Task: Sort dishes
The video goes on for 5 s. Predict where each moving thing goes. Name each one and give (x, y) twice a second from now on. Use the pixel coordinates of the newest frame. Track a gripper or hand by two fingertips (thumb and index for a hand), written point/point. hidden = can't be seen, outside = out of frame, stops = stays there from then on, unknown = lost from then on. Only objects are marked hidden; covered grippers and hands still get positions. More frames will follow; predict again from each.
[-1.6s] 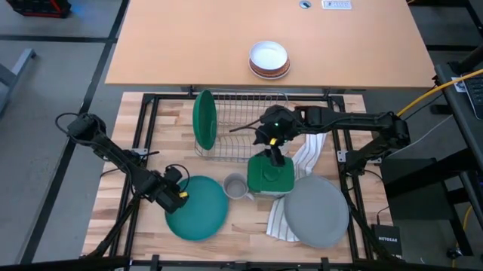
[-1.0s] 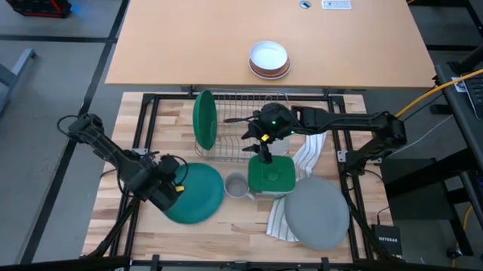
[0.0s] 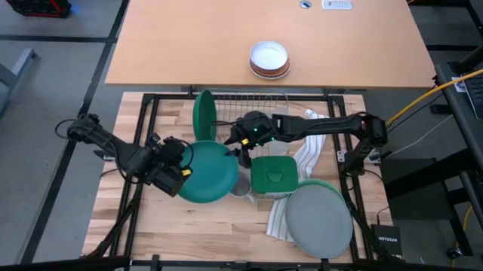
teal plate: (206, 172) (208, 172) (209, 173) (211, 169) (214, 143) (218, 123) (223, 113) (220, 116) (216, 121) (220, 122) (222, 123)
human hand: outside outside outside outside outside outside (272, 254)/(259, 266) (260, 250)/(246, 266) (244, 245)/(230, 267) (244, 241)/(231, 263) (244, 238)/(231, 260)
robot's left gripper: (183, 150)/(183, 150) (184, 148)/(184, 149) (185, 148)/(188, 153) (181, 138)/(183, 144) (168, 127)/(171, 131) (184, 149)/(186, 153) (203, 160)/(203, 165) (200, 156)/(199, 161) stops
robot's right gripper: (224, 154)/(224, 144) (223, 146)/(223, 143) (221, 140)/(221, 139) (219, 139)/(219, 139) (221, 121)/(221, 120) (236, 80)/(236, 80) (235, 77)/(235, 76) (226, 92)/(226, 91) (220, 94)/(220, 93) stops

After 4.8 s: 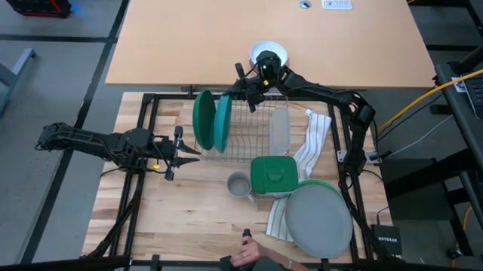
human hand: (244, 239)/(232, 261) (243, 237)/(230, 259) (241, 235)/(229, 256) (240, 234)/(227, 254) (239, 235)/(225, 254) (239, 239)/(224, 255) (242, 250)/(225, 259) (244, 256)/(225, 262) stops
robot's left gripper: (200, 155)/(200, 160) (201, 155)/(200, 160) (201, 155)/(200, 160) (201, 155)/(200, 160) (201, 155)/(200, 160) (201, 155)/(200, 160) (201, 155)/(200, 160) (201, 156)/(200, 160) (201, 156)/(200, 161) (201, 156)/(200, 161) (201, 145)/(201, 150)
robot's right gripper: (223, 96)/(223, 96) (223, 95)/(223, 95) (221, 97)/(221, 97) (221, 99)/(220, 98) (217, 99)/(217, 97) (214, 99)/(212, 93) (213, 98)/(212, 91) (215, 100)/(213, 93) stops

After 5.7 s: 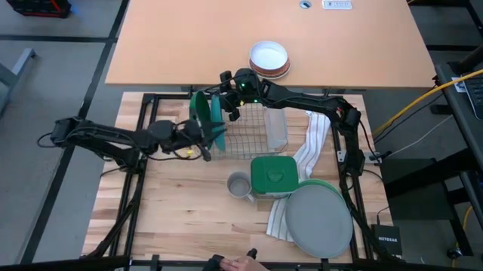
teal plate: (218, 121) (218, 121) (217, 121) (216, 120) (216, 120) (237, 123) (241, 123) (241, 123) (241, 123) (237, 119) (236, 121)
human hand: (241, 257)/(220, 264) (241, 257)/(221, 264) (243, 257)/(223, 262) (250, 258)/(232, 261) outside outside outside outside outside outside outside
robot's left gripper: (225, 125)/(226, 129) (226, 121)/(228, 126) (223, 116)/(224, 120) (218, 113)/(221, 117) (217, 113)/(219, 117) (215, 115)/(217, 120) (216, 118)/(218, 122) (220, 127)/(222, 131) stops
robot's right gripper: (212, 101)/(210, 94) (212, 101)/(210, 94) (213, 99)/(211, 92) (218, 97)/(217, 90) (236, 97)/(235, 90) (256, 107)/(255, 99) (267, 124)/(265, 117) (266, 125)/(264, 119) (266, 126)/(264, 120) (253, 120)/(252, 113) (244, 117)/(243, 110)

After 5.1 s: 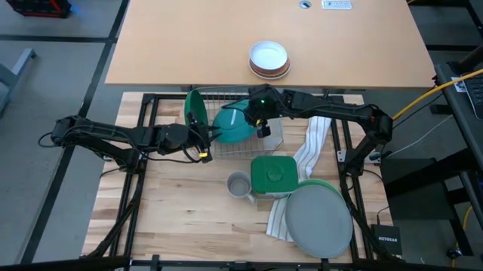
robot's right gripper: (246, 118)/(244, 111) (257, 132)/(255, 125) (260, 130)/(257, 124) (257, 132)/(254, 126) (252, 132)/(249, 126) (260, 138)/(256, 133) (258, 134)/(254, 129) (247, 128)/(244, 122) (243, 126)/(240, 121) (240, 123)/(240, 123) (240, 124)/(239, 123)

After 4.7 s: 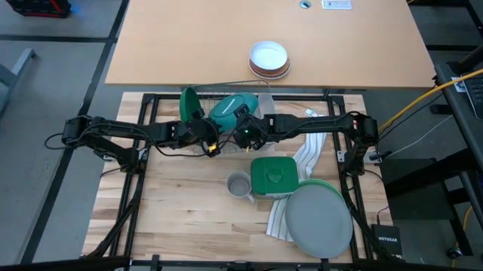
teal plate: (232, 116) (232, 115) (231, 112) (229, 109) (227, 107) (227, 102) (225, 100) (223, 105) (220, 112) (217, 119) (215, 119)
dark green plate: (192, 116) (192, 115) (191, 113) (188, 107) (188, 105) (188, 105) (190, 106) (191, 109) (193, 111) stops
human hand: outside outside outside outside outside (285, 268)/(264, 263) (278, 265)/(258, 261) (268, 262)/(249, 263) (258, 259)/(239, 265) (248, 257)/(229, 266) (247, 257)/(227, 265)
robot's left gripper: (222, 126)/(224, 130) (222, 119)/(223, 123) (221, 118)/(223, 122) (221, 118)/(223, 122) (221, 118)/(223, 122) (221, 118)/(223, 122) (220, 117)/(222, 120) (209, 111)/(211, 115) (202, 112)/(204, 117) stops
robot's right gripper: (240, 123)/(240, 123) (240, 124)/(239, 121) (243, 118)/(241, 113) (240, 113)/(238, 108) (242, 105)/(240, 100) (245, 93)/(245, 90) (238, 87)/(238, 86) (230, 87)/(229, 87) (220, 98)/(220, 98) (216, 101)/(215, 98) (213, 104)/(211, 98)

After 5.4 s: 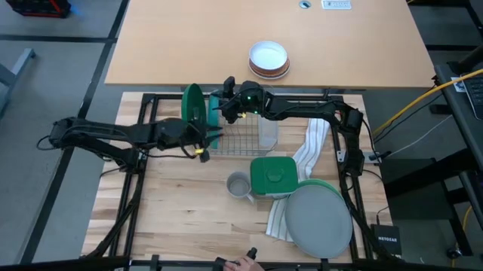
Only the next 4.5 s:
human hand: (245, 257)/(226, 263) (248, 258)/(229, 263) (249, 259)/(230, 264) (248, 263)/(231, 267) (249, 267)/(240, 268) (254, 265)/(247, 269) outside outside outside outside
robot's left gripper: (222, 128)/(224, 133) (220, 122)/(221, 126) (214, 117)/(216, 121) (221, 121)/(223, 125) (218, 115)/(220, 119) (214, 112)/(217, 116) (215, 113)/(217, 117) (216, 114)/(218, 118) (217, 115)/(220, 119) (205, 119)/(207, 123)
robot's right gripper: (212, 102)/(211, 96) (213, 101)/(212, 95) (214, 99)/(213, 93) (211, 102)/(210, 95) (209, 103)/(208, 97) (219, 91)/(218, 86) (222, 90)/(221, 85) (222, 90)/(221, 85) (222, 90)/(221, 84) (238, 80)/(238, 74)

